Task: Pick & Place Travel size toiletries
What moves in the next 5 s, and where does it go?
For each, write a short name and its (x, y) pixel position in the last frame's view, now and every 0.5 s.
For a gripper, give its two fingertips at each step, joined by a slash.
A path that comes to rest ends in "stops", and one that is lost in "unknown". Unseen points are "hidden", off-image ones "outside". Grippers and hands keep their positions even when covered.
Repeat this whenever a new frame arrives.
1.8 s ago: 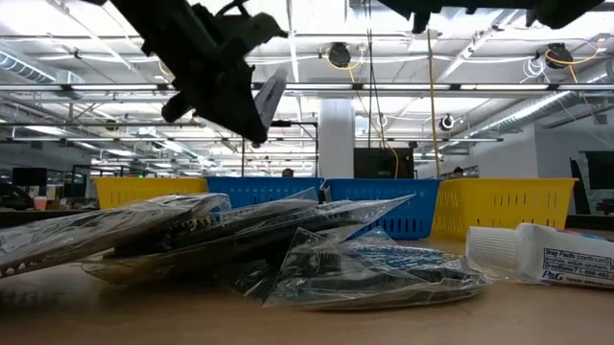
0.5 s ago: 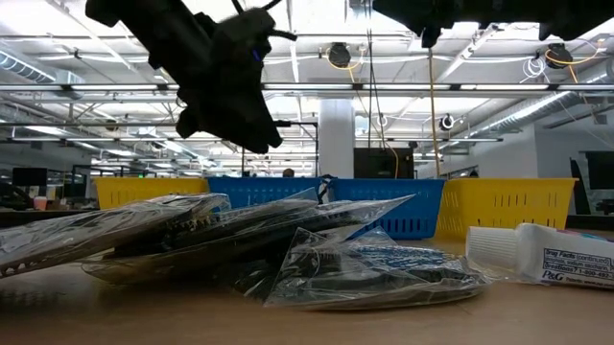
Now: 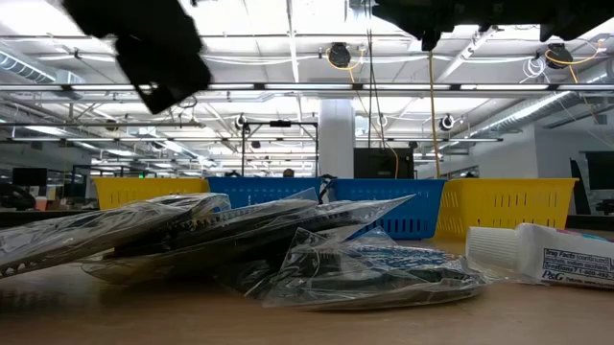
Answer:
black brush in plastic bag: (94, 233) (94, 233) (94, 233) (103, 243) (113, 253) (122, 258) (132, 243) (240, 77) (295, 35) (313, 38) (334, 30)
black brush in plastic bag: (213, 228) (213, 228) (213, 228) (235, 225) (256, 221) (271, 220) (261, 230) (233, 240) (223, 241) stops
black brush in plastic bag: (248, 242) (248, 242) (248, 242) (271, 242) (295, 242) (314, 242) (310, 240) stops
black brush in plastic bag: (363, 273) (363, 273) (363, 273) (381, 273) (400, 273) (415, 273) stops
white toothpaste tube: (552, 255) (552, 255) (552, 255) (560, 254) (568, 252) (575, 251) stops
robot's left gripper: (209, 79)/(195, 43) (136, 93)/(117, 55) (104, 192)/(52, 133) (100, 249)/(51, 224) (120, 269)/(66, 250) (66, 280)/(63, 279) (91, 206)/(91, 206) (200, 26)/(200, 26) (266, 14)/(266, 14) (290, 18)/(290, 18) (308, 12)/(308, 12)
robot's right gripper: outside/(373, 8) outside/(373, 9) outside/(373, 12) (374, 0)/(373, 12) (374, 1)/(373, 13) (373, 4)/(373, 16) (374, 4)/(373, 16) (374, 16)/(373, 26) stops

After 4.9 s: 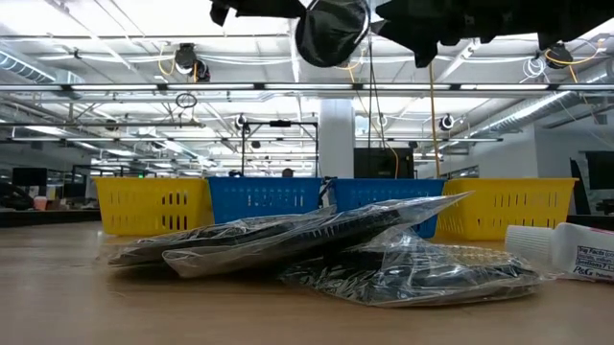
black brush in plastic bag: (332, 29) (343, 35) (352, 41) (386, 74) (444, 118) (482, 132) (491, 146) (487, 168) (499, 211) stops
robot's left gripper: (305, 12)/(305, 12) (329, 14)/(329, 14) (328, 19)/(328, 19) (315, 33)/(322, 29) (310, 39)/(319, 32) (310, 39)/(319, 32) (310, 39)/(319, 32) (310, 39)/(319, 32) (313, 37)/(322, 29) (308, 72)/(309, 56) (255, 95)/(242, 59)
robot's right gripper: (377, 11)/(372, 25) (371, 20)/(368, 33) (370, 37)/(369, 38) (381, 55)/(381, 57) (458, 106)/(458, 108) (498, 119)/(497, 121) (502, 133)/(501, 136) (494, 123)/(487, 139) (477, 90)/(468, 107) (471, 68)/(459, 88) (468, 63)/(455, 83)

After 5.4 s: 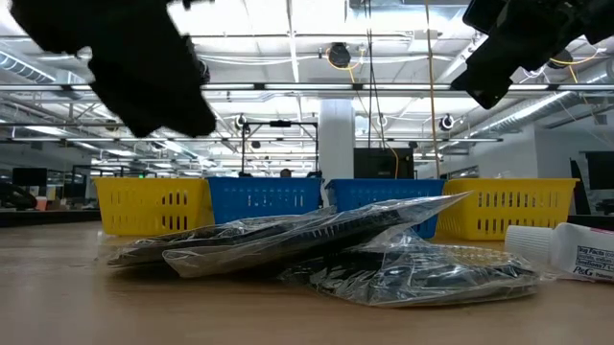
black brush in plastic bag: (223, 241) (223, 241) (223, 241) (223, 243) (213, 245) (202, 247) (200, 248) (206, 229) (218, 180) (278, 95) (341, 27)
robot's left gripper: (212, 123)/(192, 75) (196, 182)/(175, 160) (187, 190)/(173, 170) (165, 248)/(152, 244) (148, 243)/(142, 253) (163, 229)/(158, 240) (202, 221)/(197, 232) (183, 267)/(176, 280) (186, 196)/(186, 196) (309, 41)/(309, 41) (353, 33)/(353, 33)
robot's right gripper: (468, 63)/(455, 83) (468, 61)/(454, 81) (468, 62)/(454, 81) (468, 62)/(454, 81) (468, 62)/(454, 81) (468, 62)/(454, 81) (468, 62)/(454, 81) (468, 63)/(454, 82) (467, 62)/(454, 81) (463, 52)/(450, 73) outside/(424, 4)

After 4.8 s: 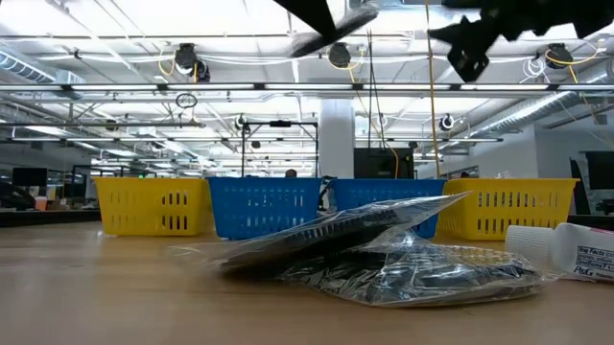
black brush in plastic bag: (334, 31) (351, 23) (368, 14) (376, 10) (386, 16) (420, 58) (459, 111) (484, 125) (501, 137) (508, 199) (508, 199)
robot's left gripper: (335, 33)/(335, 33) (382, 20)/(382, 20) (391, 16)/(391, 16) (392, 16)/(392, 16) (381, 21)/(384, 25) (338, 41)/(342, 48) (335, 66)/(339, 69) (317, 109)/(319, 113) (324, 101)/(326, 103) (327, 99)/(329, 101) (326, 96)/(324, 88)
robot's right gripper: (444, 5)/(431, 31) outside/(418, 10) outside/(411, 10) (402, 1)/(399, 8) (404, 12)/(403, 15) (432, 56)/(431, 58) (484, 105)/(483, 107) (515, 122)/(515, 124) (512, 126)/(511, 130) (507, 123)/(505, 139) (484, 98)/(479, 114)

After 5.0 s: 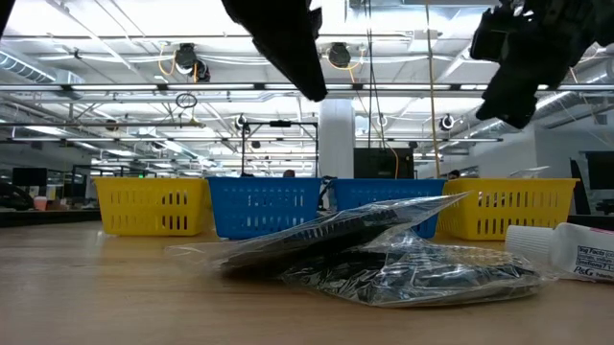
black brush in plastic bag: (313, 239) (313, 239) (313, 239) (310, 242) (303, 249) (298, 253) (298, 232) (296, 138) (324, 78) (351, 33) (372, 46)
black brush in plastic bag: (421, 273) (421, 273) (421, 273) (421, 273) (426, 272) (439, 271) (447, 269) stops
white toothpaste tube: (577, 251) (577, 251) (577, 251) (577, 251) (579, 251) (588, 250) (600, 247) stops
robot's left gripper: (326, 96)/(324, 88) (357, 44)/(359, 14) (388, 108)/(401, 84) (351, 206)/(361, 206) (347, 202)/(359, 202) (308, 263)/(315, 276) (291, 234)/(291, 234) (327, 86)/(327, 86) outside (366, 25)/(366, 25) (393, 37)/(393, 37)
robot's right gripper: (484, 98)/(479, 114) (475, 86)/(469, 103) (469, 77)/(463, 94) (466, 73)/(459, 89) (466, 73)/(459, 90) (467, 73)/(460, 89) (467, 73)/(460, 90) (466, 73)/(459, 89) (446, 32)/(438, 51) outside/(425, 20) (411, 7)/(405, 27)

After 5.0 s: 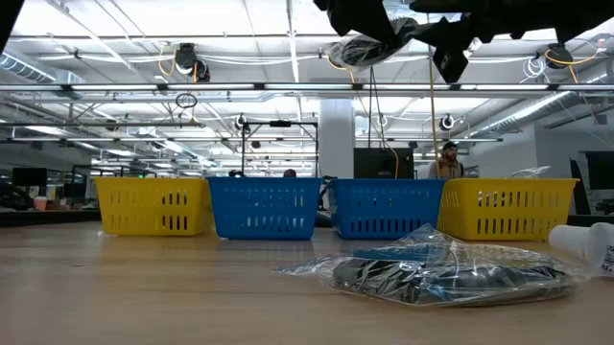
black brush in plastic bag: (372, 46) (375, 52) (378, 57) (414, 93) (458, 137) (483, 149) (491, 163) (493, 188) stops
robot's left gripper: (393, 37)/(393, 37) (395, 42)/(395, 42) (392, 42)/(393, 45) (364, 49)/(368, 55) (349, 65)/(353, 71) (351, 83)/(355, 88) (348, 87)/(351, 93) (355, 95)/(358, 98) (395, 116)/(397, 110) (415, 183)/(421, 179) (419, 211)/(426, 207)
robot's right gripper: (411, 7)/(405, 27) (402, 27)/(399, 36) (402, 43)/(402, 46) (428, 78)/(427, 80) (468, 116)/(469, 118) (490, 125)/(490, 127) (499, 125)/(500, 134) (495, 118)/(495, 136) (475, 74)/(468, 97) (483, 51)/(471, 77) (487, 53)/(474, 79)

